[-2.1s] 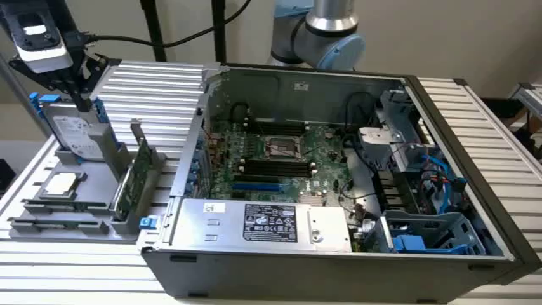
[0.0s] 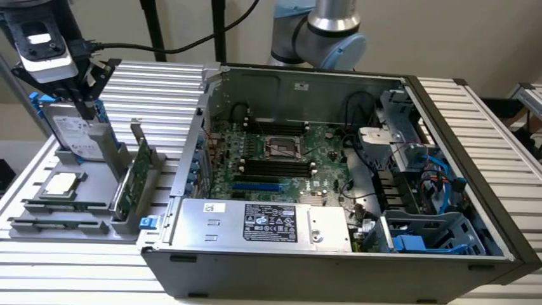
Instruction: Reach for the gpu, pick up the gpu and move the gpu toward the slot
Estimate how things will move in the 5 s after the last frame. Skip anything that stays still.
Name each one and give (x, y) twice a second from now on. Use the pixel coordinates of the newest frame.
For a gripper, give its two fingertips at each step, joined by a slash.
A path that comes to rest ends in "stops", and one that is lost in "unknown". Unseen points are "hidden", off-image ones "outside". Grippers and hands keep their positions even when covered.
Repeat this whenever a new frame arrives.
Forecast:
black two-finger gripper: (86, 119)/(92, 118) (92, 124)/(98, 123) (97, 130)/(103, 129) (103, 136)/(109, 135) (105, 138)/(111, 137) (105, 138)/(111, 137) (105, 138)/(111, 137) (100, 138)/(115, 136) (95, 138)/(120, 135) (97, 142)/(122, 139) (99, 145)/(123, 143)

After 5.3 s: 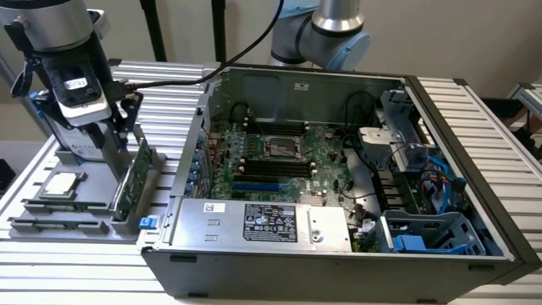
black two-finger gripper: (100, 147)/(124, 145) (102, 152)/(127, 150) (104, 157)/(129, 155) (106, 162)/(130, 159) (107, 166)/(132, 164) (109, 170)/(134, 168) (112, 174)/(136, 171) (114, 176)/(138, 173) stops

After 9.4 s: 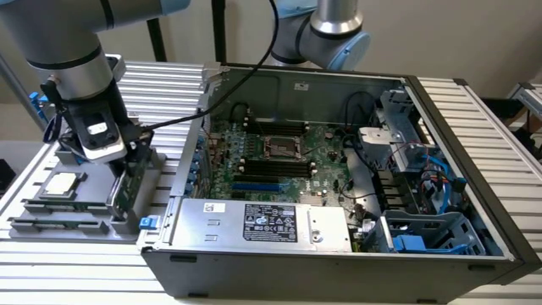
green graphics card: (130, 175) (126, 168) (123, 161) (120, 154) (119, 146) (122, 137) (129, 126) (140, 114) (152, 105) (166, 98) (182, 96)
black two-finger gripper: (119, 175)/(132, 174) (116, 167)/(129, 165) (113, 158)/(127, 156) (110, 149)/(124, 148) (110, 139)/(124, 137) (112, 128)/(126, 126) (119, 115)/(134, 114) (130, 103)/(146, 102) (143, 90)/(159, 90) (158, 82)/(175, 82) (175, 80)/(192, 81)

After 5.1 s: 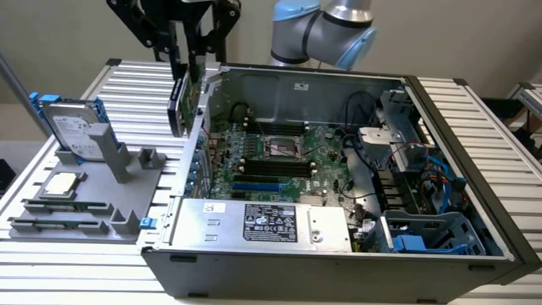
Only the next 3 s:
green graphics card: (185, 96) (202, 98) (219, 100) (236, 101) (253, 103) (268, 103) (276, 103)
black two-finger gripper: (179, 80)/(196, 80) (196, 82)/(213, 82) (213, 83)/(229, 84) (230, 85)/(246, 86) (247, 87)/(263, 88) (262, 88)/(278, 89) (270, 88)/(286, 90)

